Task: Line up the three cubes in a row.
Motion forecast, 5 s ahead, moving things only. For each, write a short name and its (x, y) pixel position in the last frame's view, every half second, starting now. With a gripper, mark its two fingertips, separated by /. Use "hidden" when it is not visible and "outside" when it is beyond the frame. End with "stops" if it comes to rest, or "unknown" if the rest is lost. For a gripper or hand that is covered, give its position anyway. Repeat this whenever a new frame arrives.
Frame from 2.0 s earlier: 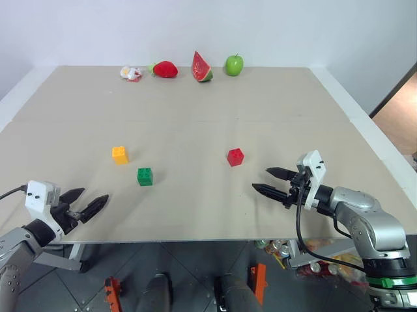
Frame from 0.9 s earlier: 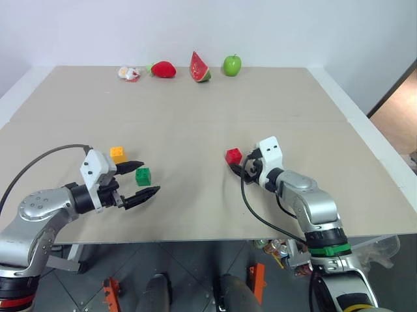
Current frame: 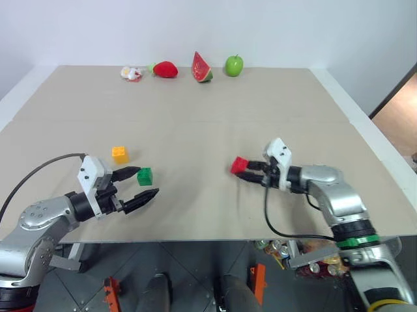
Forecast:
red cube: (239, 166) (234, 179) (233, 185) (232, 187) (233, 187) (236, 188) (237, 188) (237, 188) (238, 187) (242, 187) (238, 188)
green cube: (145, 177) (140, 177) (139, 178) (137, 178) (138, 178) (141, 177) (143, 176) (147, 174) (182, 183) (201, 179) (210, 174)
yellow cube: (120, 155) (115, 156) (113, 157) (112, 158) (112, 158) (116, 156) (118, 155) (118, 155) (119, 155) (125, 153) (118, 155)
left gripper: (141, 168)/(159, 189) (142, 165)/(159, 186) (136, 166)/(154, 186) (124, 171)/(142, 188) (106, 177)/(124, 192) (125, 170)/(138, 187) (143, 168)/(152, 183) (146, 174)/(154, 183) (181, 179)/(186, 192) (200, 175)/(203, 190) (208, 170)/(212, 185)
right gripper: (242, 163)/(235, 174) (237, 175)/(232, 187) (235, 178)/(232, 196) (237, 171)/(237, 196) (243, 145)/(244, 173) (220, 155)/(220, 185) (222, 155)/(220, 185) (221, 158)/(220, 188) (223, 157)/(221, 186) (248, 160)/(245, 187) (251, 159)/(246, 185)

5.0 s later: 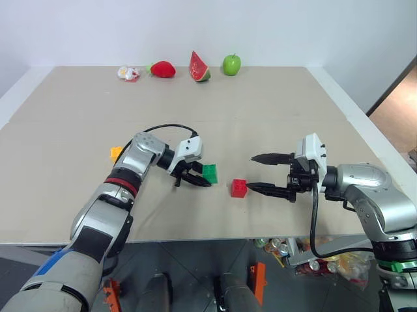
green cube: (210, 174) (197, 181) (196, 183) (197, 184) (193, 184) stops
yellow cube: (118, 155) (120, 155) (119, 155) (120, 155) (114, 157) (113, 156) (114, 155) (113, 155) (115, 155) (122, 157) (143, 167)
left gripper: (208, 170)/(212, 185) (195, 176)/(198, 191) (194, 178)/(197, 194) (195, 175)/(194, 198) (174, 174)/(172, 197) (134, 174)/(142, 196) (101, 164)/(124, 173) (97, 160)/(126, 164) (106, 155)/(133, 157) (116, 156)/(132, 157) (141, 161)/(154, 172)
right gripper: (251, 159)/(246, 185) (249, 156)/(243, 182) (253, 162)/(248, 187) (253, 160)/(247, 185) (247, 156)/(242, 182) (229, 152)/(225, 179) (210, 154)/(207, 183) (207, 154)/(205, 183) (208, 154)/(206, 183) (212, 155)/(209, 183) (229, 158)/(226, 185)

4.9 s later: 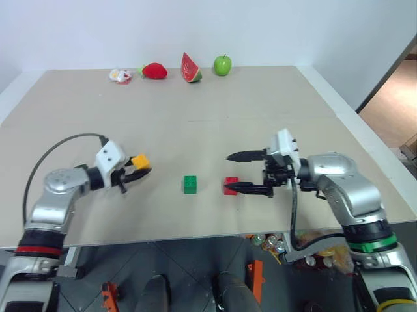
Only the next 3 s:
yellow cube: (141, 163) (154, 180) (158, 185) (155, 184) (150, 184) stops
left gripper: (137, 158)/(152, 168) (154, 174)/(164, 189) (158, 179)/(167, 194) (156, 178)/(164, 192) (154, 177)/(158, 194) (110, 185)/(116, 205) (88, 183)/(98, 202)
right gripper: (226, 158)/(223, 185) (242, 157)/(238, 183) (246, 156)/(240, 181) (246, 156)/(240, 181) (246, 155)/(240, 181) (251, 157)/(246, 183) (260, 164)/(253, 188)

